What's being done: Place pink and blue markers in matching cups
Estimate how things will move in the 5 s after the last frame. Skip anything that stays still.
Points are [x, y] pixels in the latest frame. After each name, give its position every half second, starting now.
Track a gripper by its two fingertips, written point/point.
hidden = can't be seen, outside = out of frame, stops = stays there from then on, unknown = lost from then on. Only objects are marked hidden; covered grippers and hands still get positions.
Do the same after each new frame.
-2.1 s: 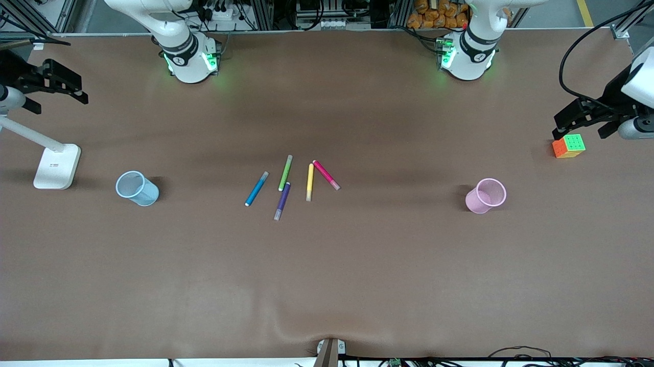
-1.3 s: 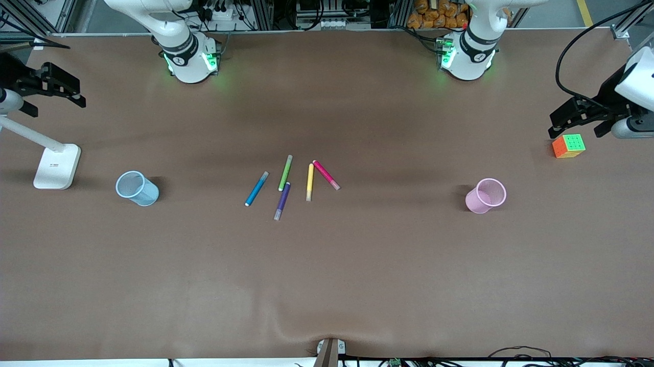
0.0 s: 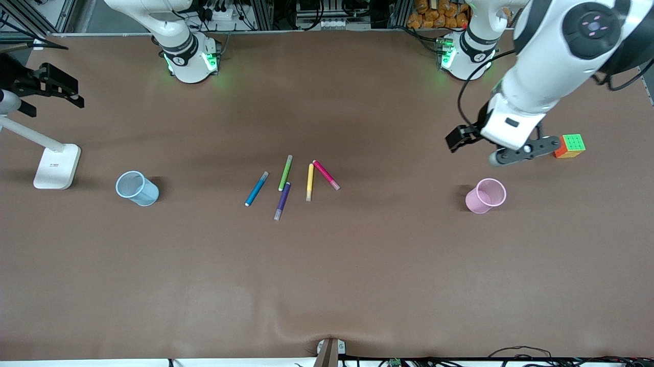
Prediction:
robot's left gripper: [454, 151]/[489, 141] [412, 164]/[442, 151] [371, 179]/[396, 163] [349, 179]/[371, 163] [336, 185]/[356, 168] [329, 188]/[349, 171] [325, 185]/[344, 170] [330, 183]/[340, 174] [332, 183]/[339, 177] stops
robot's right gripper: [38, 113]/[82, 104] [38, 113]/[82, 104] [42, 116]/[85, 107] [52, 139]/[91, 132] [61, 147]/[100, 143] [125, 166]/[161, 168] [176, 173]/[208, 179] [199, 175]/[229, 180] [218, 180]/[245, 186] [225, 193]/[250, 199] [234, 197]/[252, 203]

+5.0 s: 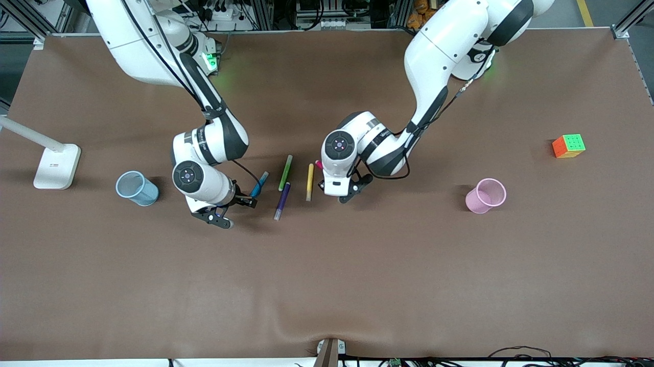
pink marker: [329, 175] [336, 187] [357, 192] [381, 194] [413, 197] [448, 202] hidden hidden hidden hidden hidden
blue marker: [256, 189] [257, 189] [255, 188] [230, 189] [183, 190] [139, 188] [125, 189] [123, 190] [122, 192] [124, 191] [128, 190]
robot's left gripper: [334, 183]/[338, 180] [344, 197]/[347, 193] [364, 201]/[368, 198] [393, 206]/[397, 202] [423, 210]/[427, 205] [457, 216]/[461, 212] [501, 215]/[506, 210] [517, 209]/[521, 204] [520, 203]/[522, 197] [513, 197]/[515, 190] [512, 197]/[516, 188]
robot's right gripper: [234, 197]/[252, 203] [241, 198]/[254, 204] [247, 201]/[252, 203] [228, 205]/[233, 207] [166, 217]/[172, 217] [130, 209]/[136, 208] [115, 208]/[121, 205] [121, 209]/[126, 206] [121, 210]/[126, 207] [126, 208]/[131, 204] [127, 202]/[132, 199]

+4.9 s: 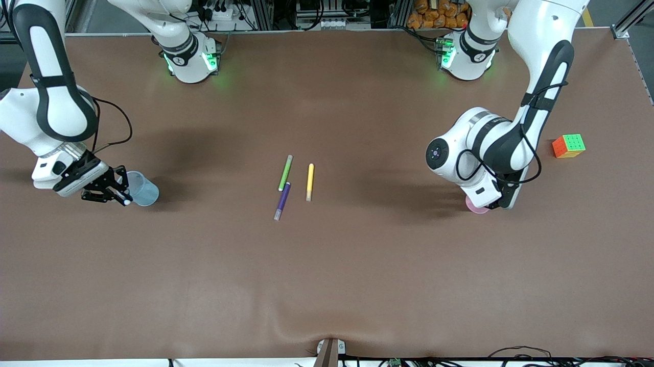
robot's left gripper: [512, 197]/[515, 188] [513, 199]/[517, 188] [506, 209]/[520, 180] [513, 201]/[533, 173] [525, 191]/[551, 166] [542, 179]/[573, 159] [544, 172]/[579, 157] [554, 157]/[591, 147] [562, 136]/[603, 128] [567, 131]/[608, 123] [565, 130]/[607, 123]
robot's right gripper: [126, 204]/[131, 200] [127, 201]/[135, 195] [116, 205]/[140, 187] [100, 218]/[127, 199] [103, 228]/[131, 208] [70, 204]/[101, 188] [29, 143]/[67, 135] [26, 102]/[68, 104] [36, 106]/[78, 105] [32, 108]/[74, 106] [28, 112]/[72, 108]

